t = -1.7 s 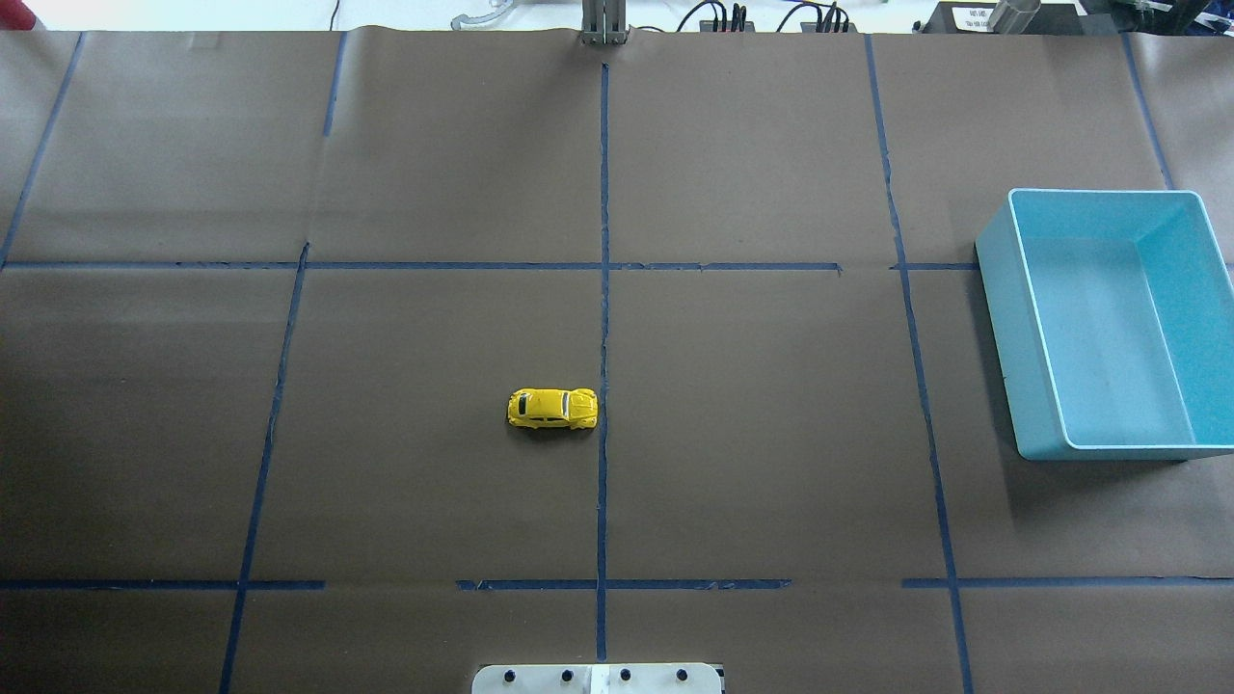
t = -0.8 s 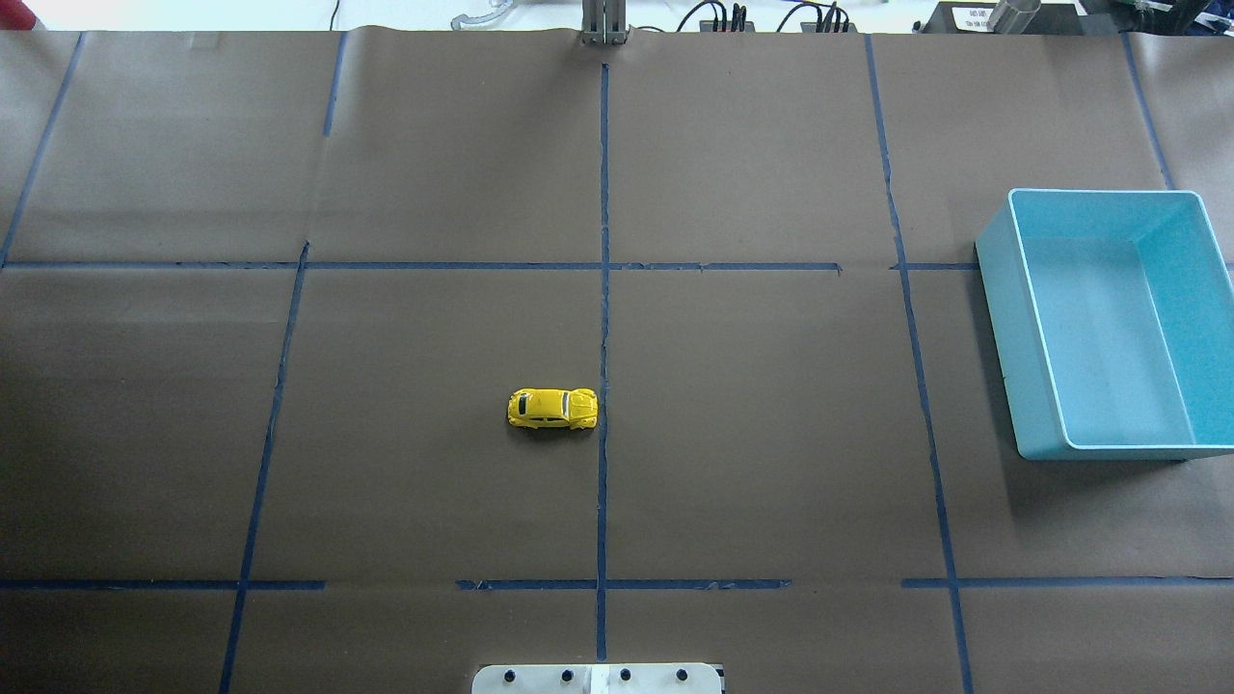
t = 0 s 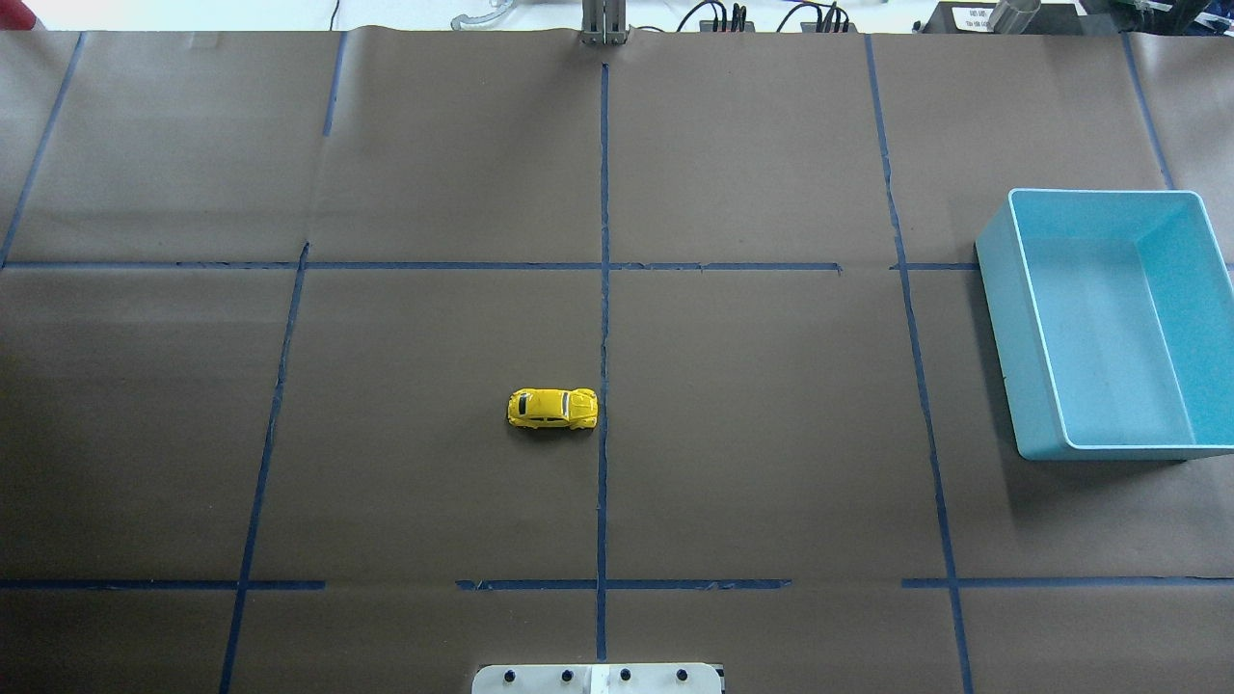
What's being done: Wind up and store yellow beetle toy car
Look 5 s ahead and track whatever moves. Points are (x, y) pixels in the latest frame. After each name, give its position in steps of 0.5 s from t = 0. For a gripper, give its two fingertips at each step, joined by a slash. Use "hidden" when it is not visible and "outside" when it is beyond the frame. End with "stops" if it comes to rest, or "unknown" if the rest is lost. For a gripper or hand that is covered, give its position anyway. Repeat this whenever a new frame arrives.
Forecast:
robot's left gripper: outside outside outside (136, 179)/(186, 243) (343, 276)/(349, 359) (432, 313)/(416, 394) (484, 321)/(472, 399) (524, 343)/(517, 417) (557, 350)/(552, 421) (564, 374)/(559, 445) (566, 371)/(562, 440)

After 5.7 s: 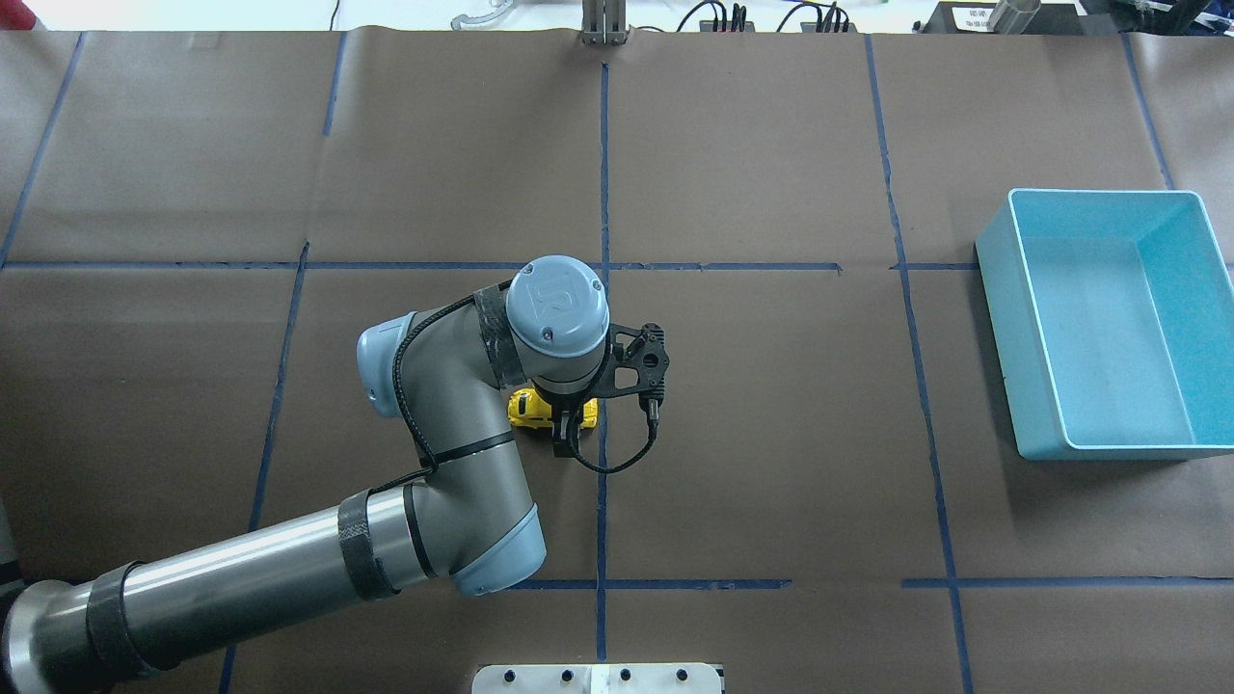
yellow beetle toy car: (553, 409) (553, 409) (553, 409) (552, 406) (551, 404) (559, 392) (563, 384) (563, 384) (552, 384) (533, 385) (503, 386)
robot's left gripper: (575, 371)/(571, 439) (578, 375)/(574, 437) (577, 382)/(574, 433) (574, 386)/(571, 430) (575, 386)/(572, 424) (580, 374)/(578, 412) (586, 365)/(583, 403) (586, 367)/(583, 405) (576, 367)/(573, 405) (556, 370)/(552, 407) (530, 372)/(525, 409)

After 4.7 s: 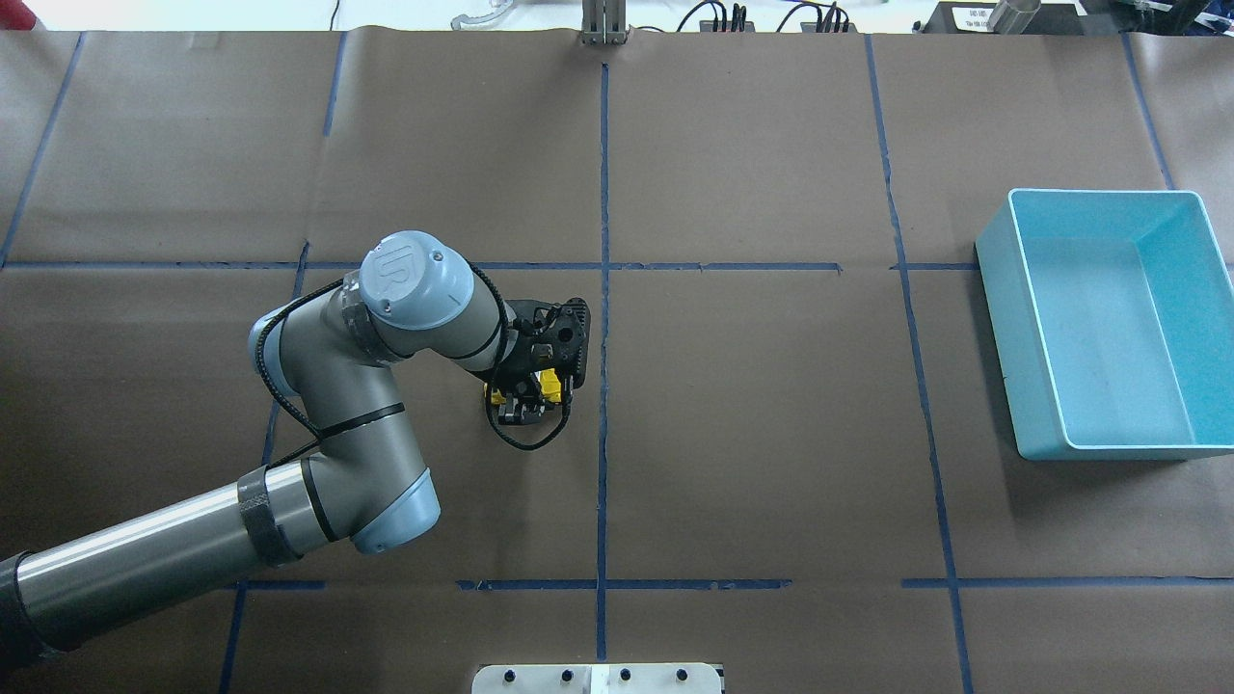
yellow beetle toy car: (524, 386) (490, 386) (446, 382) (420, 386) (501, 381) (703, 372) (820, 365) (936, 359) stops
robot's left gripper: (547, 371)/(543, 408) (517, 371)/(512, 408) (470, 369)/(464, 405) (434, 373)/(427, 410) (418, 341)/(407, 407) (403, 320)/(395, 388) (319, 282)/(320, 348) (198, 290)/(211, 354) (61, 262)/(96, 318) outside outside
robot's right gripper: outside outside outside outside outside outside outside outside outside outside (1211, 215)/outside

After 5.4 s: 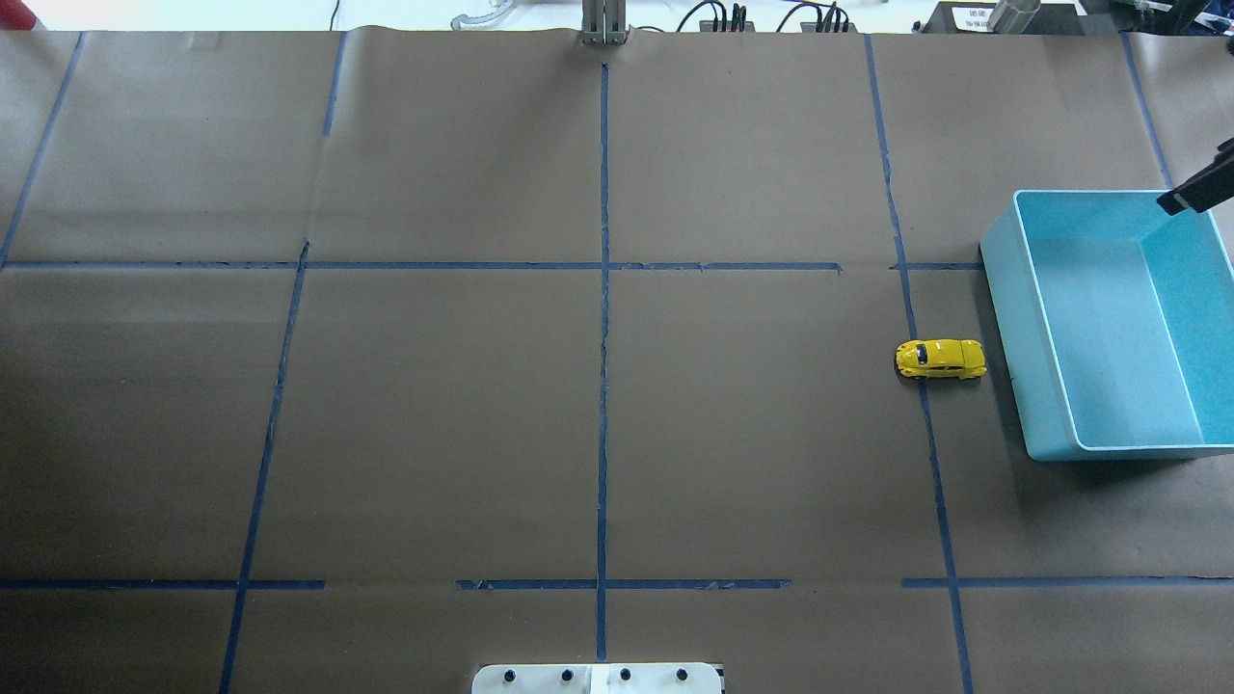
yellow beetle toy car: (941, 359) (941, 359) (941, 359) (941, 359) (941, 359) (941, 359) (941, 358) (939, 354) (987, 347) (1042, 349) (1105, 351)
robot's right gripper: (1098, 230)/(1144, 176) (1045, 270)/(1067, 200) (991, 332)/(993, 260) (938, 380)/(931, 309) (952, 393)/(939, 325) (961, 399)/(945, 333) (957, 390)/(941, 325) (948, 369)/(941, 340) (984, 359)/(978, 327) (1066, 369)/(1060, 333) (1116, 364)/(1106, 331)

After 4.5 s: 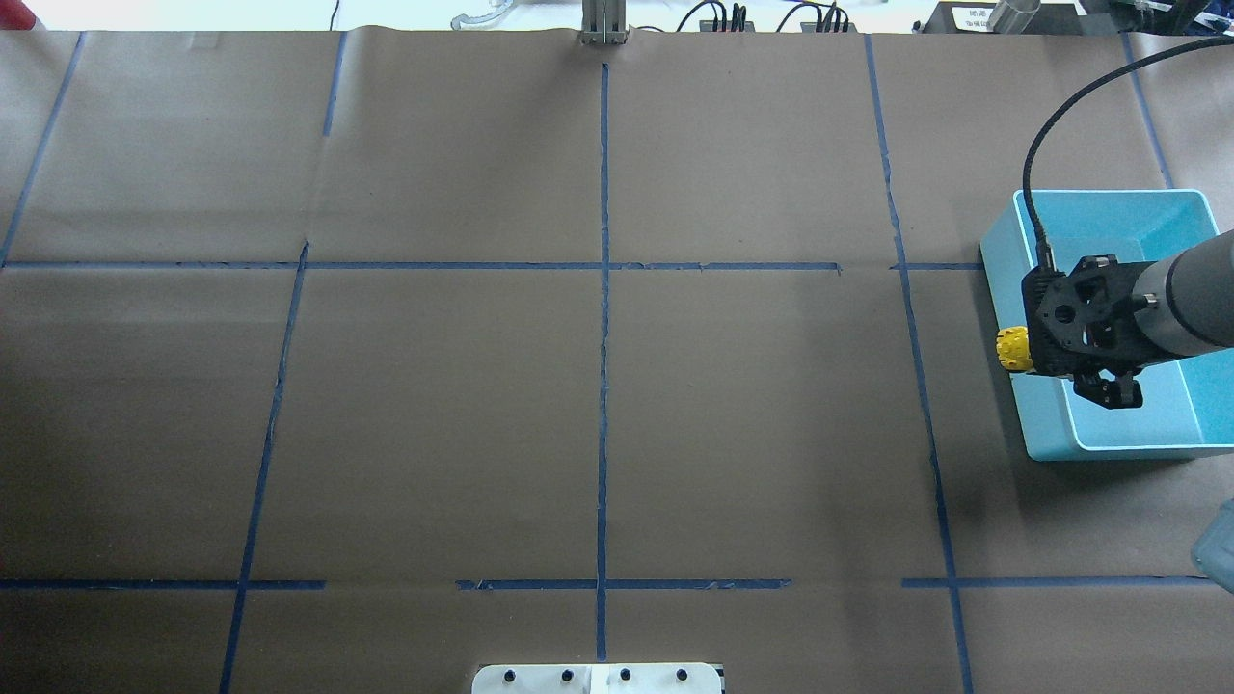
yellow beetle toy car: (1045, 349) (1108, 351) (1118, 353) (1130, 353) (1106, 344) stops
robot's right gripper: (1069, 369)/(1062, 333) (1118, 364)/(1108, 331) (1135, 364)/(1125, 334) (1145, 358)/(1134, 329) (1137, 345)/(1126, 315) (1140, 345)/(1120, 284) (1214, 333)/(1209, 261) outside outside outside outside

